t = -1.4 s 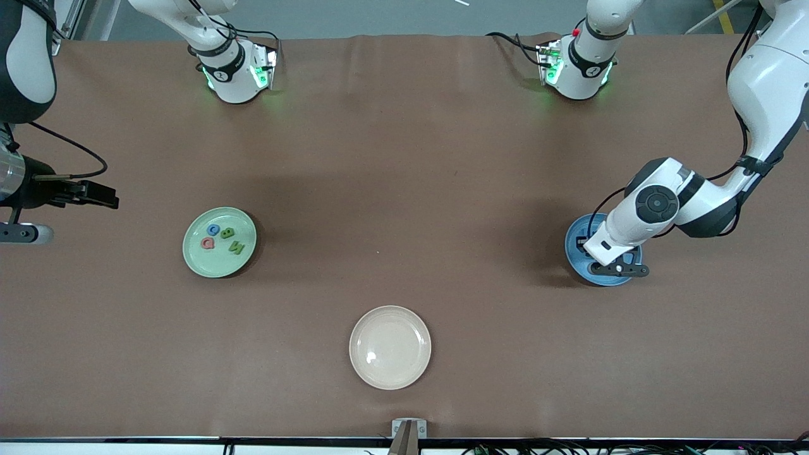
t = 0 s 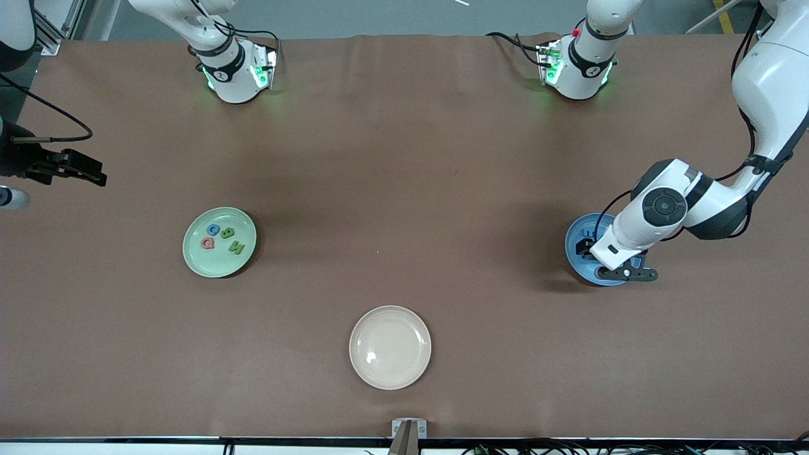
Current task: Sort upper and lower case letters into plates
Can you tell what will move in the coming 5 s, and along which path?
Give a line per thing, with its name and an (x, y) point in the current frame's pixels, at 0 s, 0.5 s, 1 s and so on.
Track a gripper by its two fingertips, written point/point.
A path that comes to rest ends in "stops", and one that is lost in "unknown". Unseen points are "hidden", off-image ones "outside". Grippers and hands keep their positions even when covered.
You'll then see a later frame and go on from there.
robot's left gripper: (585, 256)/(620, 257) (591, 256)/(628, 257) (592, 256)/(629, 258) (589, 242)/(627, 244) (612, 233)/(651, 230) (666, 205)/(710, 199) (721, 164)/(774, 159) (713, 151)/(768, 148) (711, 150)/(765, 148) (704, 150)/(755, 148) (706, 183)/(758, 181)
robot's right gripper: (54, 180)/(104, 181) (52, 174)/(101, 175) (35, 158)/(87, 159) (38, 156)/(90, 156) stops

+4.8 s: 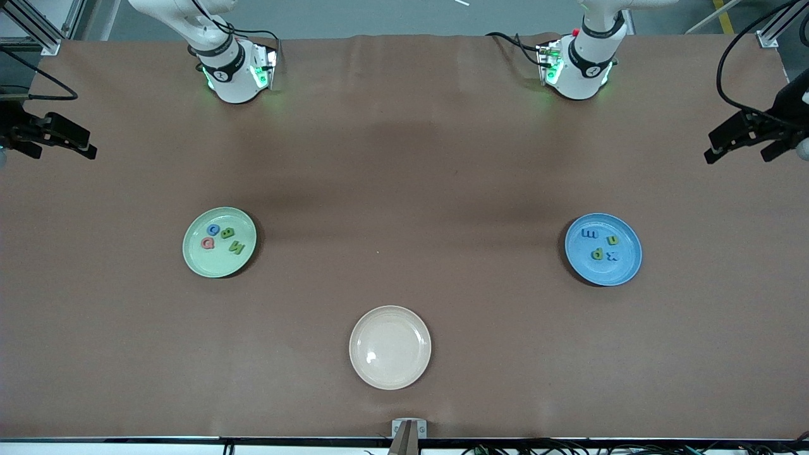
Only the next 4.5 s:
robot's left gripper: (707, 163)/(760, 161) (706, 195)/(759, 193) (697, 188)/(748, 186) (688, 184)/(738, 182) (698, 193)/(750, 192) (698, 199)/(750, 197) (708, 169)/(761, 168) (712, 158)/(766, 156) (704, 149)/(758, 148) (700, 154)/(752, 153)

